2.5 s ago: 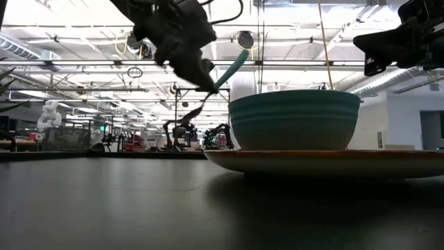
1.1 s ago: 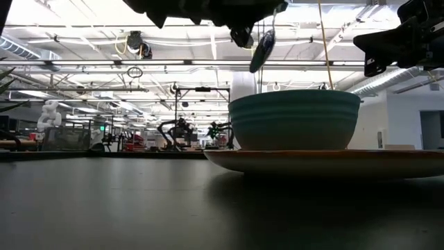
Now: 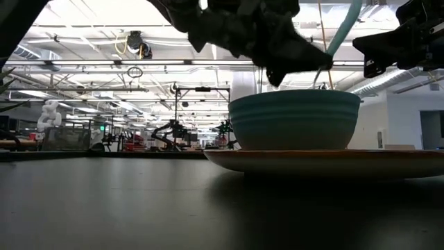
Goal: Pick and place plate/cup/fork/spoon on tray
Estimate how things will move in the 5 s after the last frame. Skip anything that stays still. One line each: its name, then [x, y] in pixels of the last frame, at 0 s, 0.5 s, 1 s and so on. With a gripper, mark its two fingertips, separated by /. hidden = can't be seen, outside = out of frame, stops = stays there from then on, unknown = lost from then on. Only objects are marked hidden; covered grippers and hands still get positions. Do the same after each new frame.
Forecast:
spoon with teal handle: [328, 59] [322, 73] [318, 84] [320, 94] [321, 94] [330, 101] [334, 104] [334, 105] [326, 102] [321, 100] [321, 100]
teal ribbed bowl: [294, 124] [294, 124] [291, 124] [283, 125] [278, 126] [282, 126] [284, 125] [283, 125] [277, 125] [273, 126] [273, 126]
left gripper: [332, 62]/[325, 65] [326, 80]/[318, 82] [319, 94]/[312, 94] [314, 104]/[307, 104] [312, 106]/[306, 105] [311, 113]/[306, 111] [310, 115]/[306, 113] [309, 116]/[305, 114] [307, 113]/[300, 110] [301, 102]/[291, 99] [287, 76]/[275, 71]

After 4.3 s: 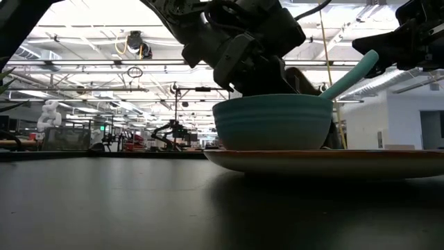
left gripper: [305, 111]/[297, 108] [291, 85]/[280, 80] [278, 60]/[267, 57] [260, 37]/[251, 39] [228, 26]/[221, 28] [191, 37]/[185, 39] [155, 47]/[149, 49] [138, 54]/[132, 56] [136, 58]/[129, 60] [130, 39]/[123, 41] [121, 19]/[115, 22]

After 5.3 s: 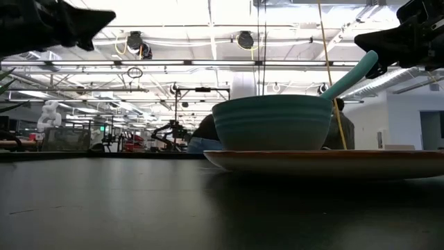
left gripper: [115, 14]/[110, 17] [119, 66]/[114, 67] [113, 23]/[108, 26] [112, 36]/[106, 37] [103, 73]/[98, 74] stops

